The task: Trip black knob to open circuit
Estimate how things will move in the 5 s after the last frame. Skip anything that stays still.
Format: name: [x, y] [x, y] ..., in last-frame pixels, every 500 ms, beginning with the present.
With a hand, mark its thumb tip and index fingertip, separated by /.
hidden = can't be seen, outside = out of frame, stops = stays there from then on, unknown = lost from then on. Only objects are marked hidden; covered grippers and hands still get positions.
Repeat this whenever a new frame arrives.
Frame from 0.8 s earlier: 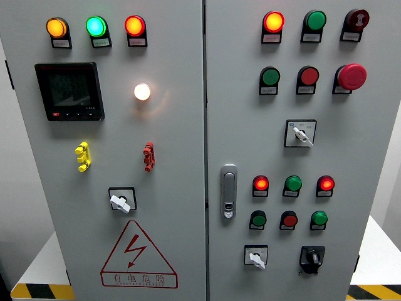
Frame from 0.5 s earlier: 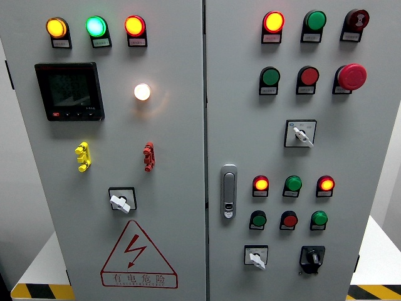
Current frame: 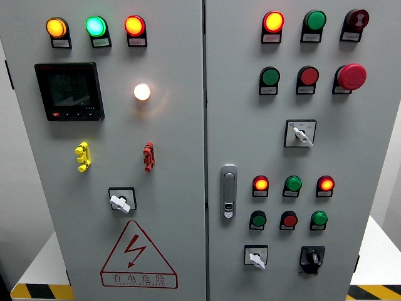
robot hand: outside outside outside outside outside outside outside [334, 299]/[337, 280] [323, 296]/[326, 272] [316, 294]/[318, 270] [314, 292]/[317, 269]

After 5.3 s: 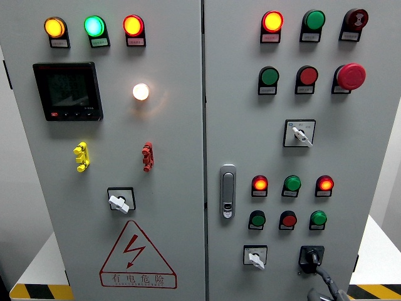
robot hand: [312, 292]/[317, 269] [311, 292]/[316, 270] [309, 291]/[314, 270] [308, 290]/[313, 270] [306, 289]/[312, 269] [305, 288]/[312, 269] [305, 288]/[312, 269] [309, 287]/[315, 269] [315, 287]/[319, 268] [326, 289]/[328, 269] [337, 296]/[338, 277]

